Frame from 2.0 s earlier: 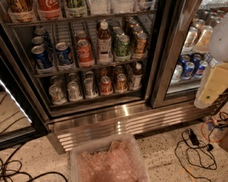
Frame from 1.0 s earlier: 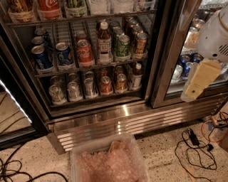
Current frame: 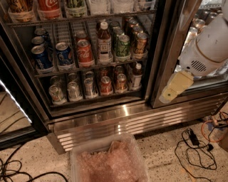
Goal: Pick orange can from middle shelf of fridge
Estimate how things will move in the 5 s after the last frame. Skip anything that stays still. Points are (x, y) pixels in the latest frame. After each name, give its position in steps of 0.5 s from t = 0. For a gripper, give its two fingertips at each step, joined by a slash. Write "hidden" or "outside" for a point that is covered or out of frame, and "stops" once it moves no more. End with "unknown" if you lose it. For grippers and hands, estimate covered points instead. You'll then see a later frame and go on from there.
robot gripper: (163, 101)/(164, 96) (161, 99)/(162, 94) (155, 92)/(156, 88) (149, 85)/(151, 82) (146, 80)/(148, 77) (144, 74)/(146, 71) (138, 66)/(140, 64) (131, 63)/(134, 61) (125, 61)/(128, 60) (120, 60)/(123, 59) (113, 60)/(116, 58)

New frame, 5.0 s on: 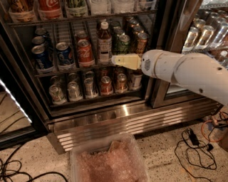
robot gripper: (113, 60)/(116, 58) (110, 59)/(113, 58) (108, 58)/(112, 57) (109, 59)/(115, 57) (109, 58)/(121, 55) (110, 58)/(128, 54) (112, 58)/(143, 51) (114, 59)/(145, 50) (115, 61)/(145, 50) (116, 63)/(145, 51) (116, 63)/(144, 49)

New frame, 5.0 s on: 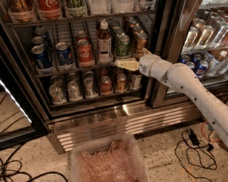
robot gripper: (116, 63)/(144, 49) (114, 65)/(141, 49) (113, 66)/(141, 50) (116, 66)/(145, 51) (118, 66)/(147, 52) (120, 66)/(149, 52) (122, 62)/(151, 49) (123, 58)/(149, 47) (124, 57)/(147, 46) (125, 56)/(147, 47) (126, 55)/(148, 48)

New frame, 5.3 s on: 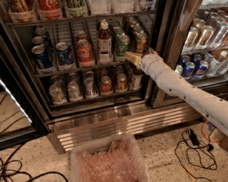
robot gripper: (126, 54)/(149, 48) (129, 51)/(149, 46) (136, 48)/(147, 45) (135, 48)/(147, 45) (134, 48)/(146, 45) (130, 49)/(147, 44) (128, 49)/(149, 45) (130, 48)/(147, 44) (130, 47)/(147, 44) (131, 47)/(147, 43) (131, 47)/(147, 43)

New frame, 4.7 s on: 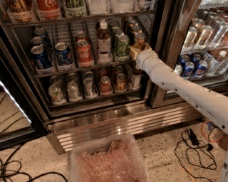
robot gripper: (131, 47)/(146, 43) (132, 47)/(147, 44) (132, 48)/(147, 44) (133, 47)/(148, 44) (134, 45)/(149, 42) (133, 45)/(148, 41) (133, 45)/(147, 40) (134, 48)/(147, 41) (135, 50)/(149, 42) (134, 50)/(148, 43) (132, 50)/(147, 43)

